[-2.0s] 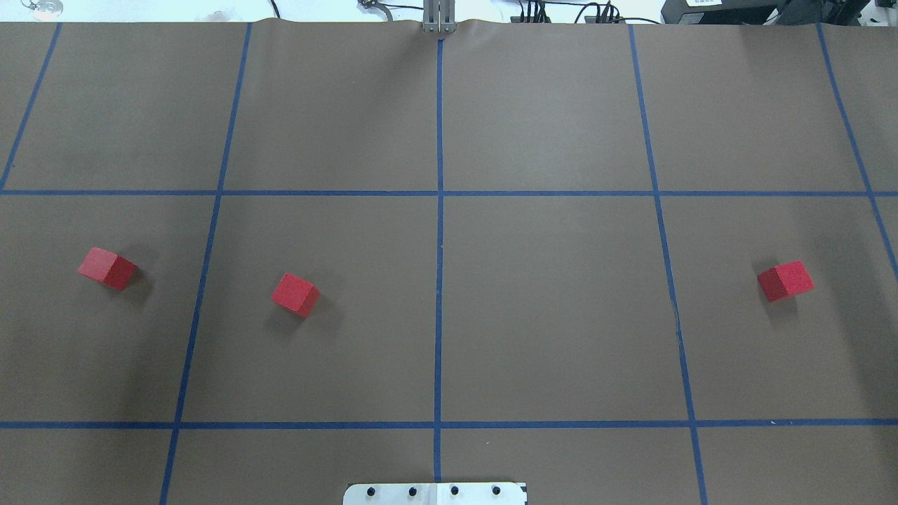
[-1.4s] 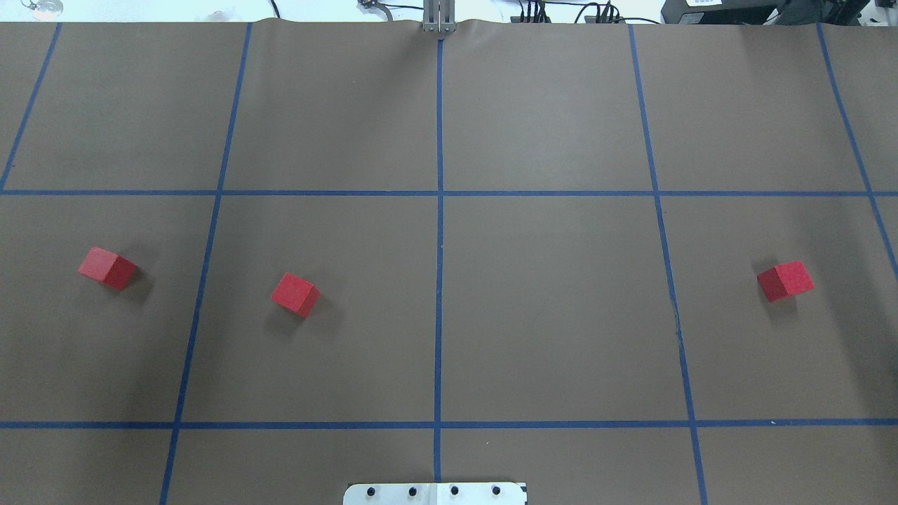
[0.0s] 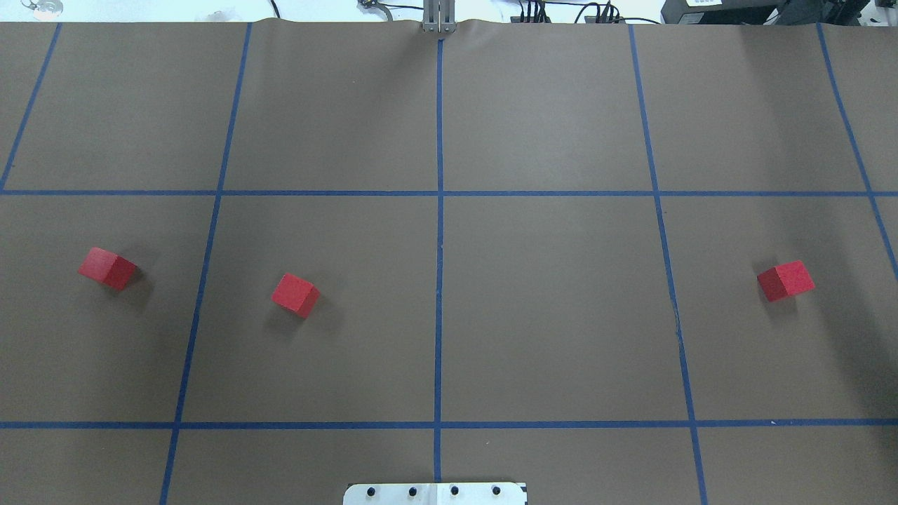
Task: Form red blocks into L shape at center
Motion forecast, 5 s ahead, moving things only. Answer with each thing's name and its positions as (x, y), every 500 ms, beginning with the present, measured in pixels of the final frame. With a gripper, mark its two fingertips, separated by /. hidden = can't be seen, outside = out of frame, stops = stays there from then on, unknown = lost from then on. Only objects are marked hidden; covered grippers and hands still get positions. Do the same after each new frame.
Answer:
red block: (786, 281) (786, 281) (786, 281) (786, 281) (786, 281) (781, 279) (742, 258) (651, 219) (527, 237) (453, 275) (436, 297)
robot's right gripper: outside (861, 198)/outside (806, 236)/(856, 229) (780, 272)/(827, 261) (764, 282)/(810, 271) (763, 285)/(790, 277) (729, 263)/(755, 256) (631, 216)/(660, 211) (507, 233)/(539, 234) (421, 274)/(452, 278) (419, 295)/(449, 297)

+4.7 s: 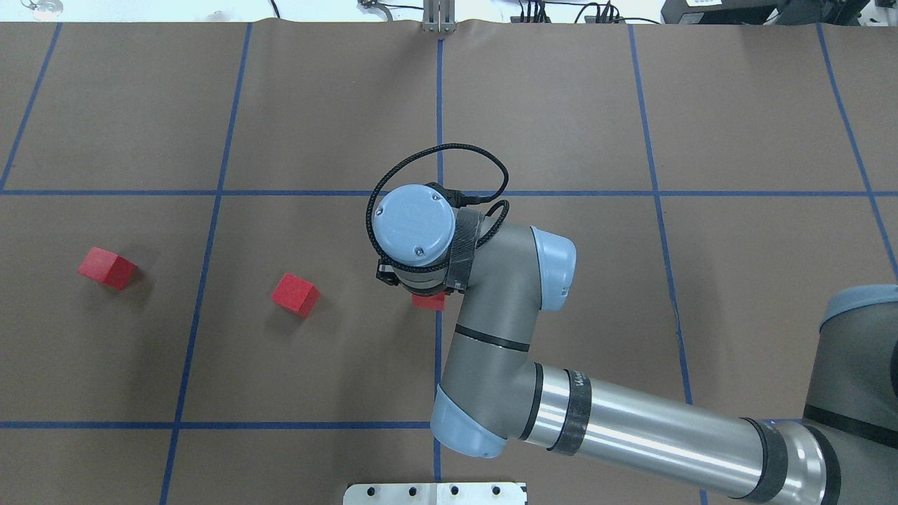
robot's left gripper: outside outside outside outside outside outside outside/(41, 144) (171, 182)/(211, 202) (251, 233)/(293, 254) (270, 269)/(313, 291) (277, 283)/(319, 302)
robot's right gripper: (414, 286)/(445, 290) (421, 297)/(452, 298) (421, 297)/(452, 298) (420, 297)/(451, 298) (407, 295)/(460, 297) (421, 247)/(477, 252) (539, 153)/(600, 153) (726, 110)/(785, 99) outside outside outside

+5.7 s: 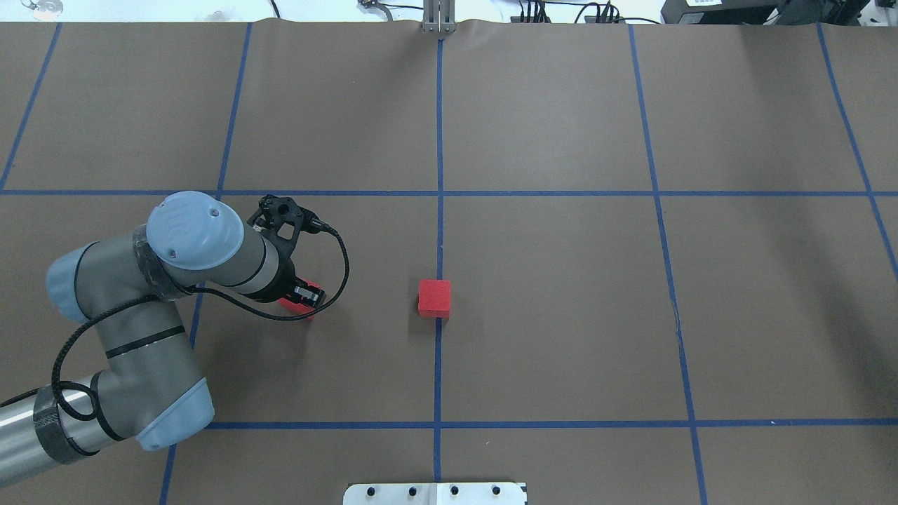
red block: (297, 296) (332, 282) (370, 268) (410, 254) (439, 247) (441, 258) (442, 261) stops
robot's left gripper: (288, 288)/(317, 302) (312, 277)/(340, 288) (381, 250)/(413, 257) (417, 237)/(450, 241) (425, 239)/(458, 242) (430, 252)/(461, 254) (429, 258)/(460, 260) (429, 259)/(460, 260) stops

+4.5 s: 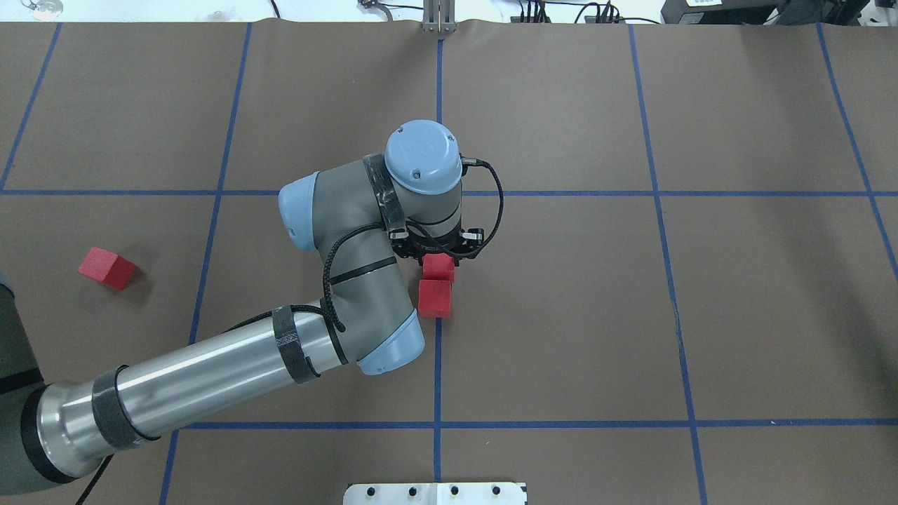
robot's left gripper: (426, 260)/(456, 261) (423, 262)/(453, 263) (422, 262)/(452, 263) (422, 263)/(452, 262) (422, 263)/(452, 262) (422, 263)/(452, 262) (422, 263)/(453, 262) (421, 262)/(453, 262) (417, 260)/(457, 259) (404, 245)/(458, 246) (301, 233)/(354, 246)

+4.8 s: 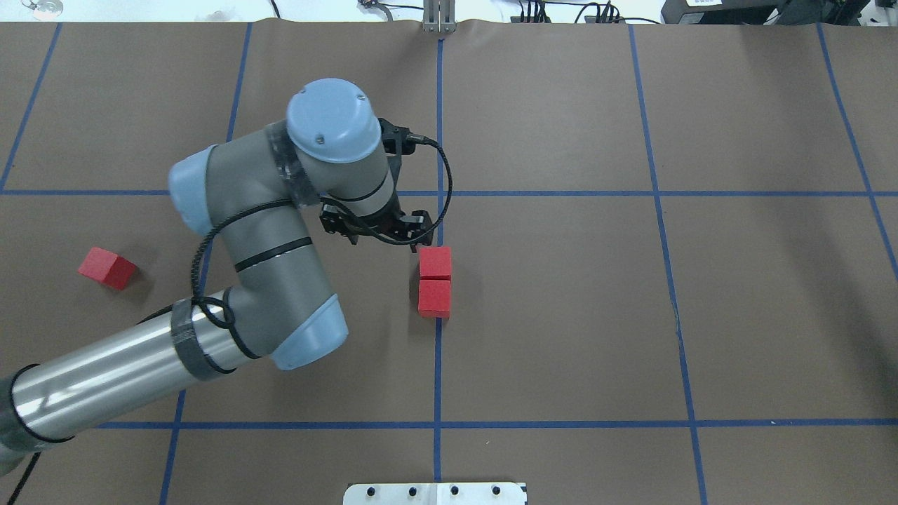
red block: (107, 268) (107, 268) (107, 268) (107, 268) (107, 268) (107, 268) (109, 269) (112, 269) (112, 270) (121, 268) (143, 260)
robot's left gripper: (354, 238)/(409, 246) (193, 219)/(241, 242) (79, 229)/(122, 256) (61, 245)/(108, 263) (72, 245)/(119, 258) (79, 250)/(124, 263) (92, 264)/(135, 279) (92, 273)/(131, 287) (88, 277)/(126, 291) (97, 280)/(123, 289) (128, 268)/(153, 278)

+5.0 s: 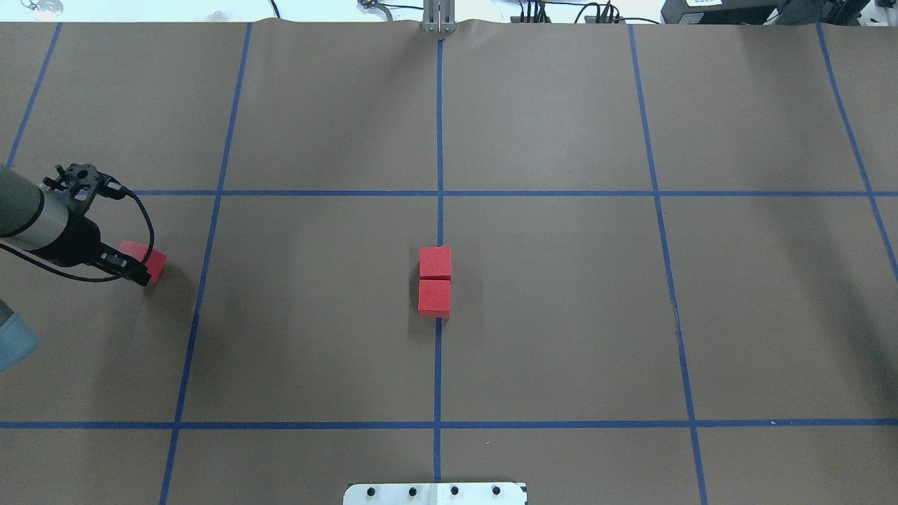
red block: (140, 262) (178, 231) (174, 203) (173, 207) (176, 212) (186, 214) (239, 220) (304, 229) (354, 241) (382, 251) (397, 259)
robot's left gripper: (125, 270)/(149, 280) (167, 239)/(187, 255) (161, 202)/(170, 228) (163, 201)/(166, 229) (165, 206)/(169, 234) (174, 206)/(177, 235) (223, 211)/(224, 241) (302, 216)/(298, 247) (348, 224)/(344, 254) (375, 238)/(371, 268) (388, 243)/(384, 272)

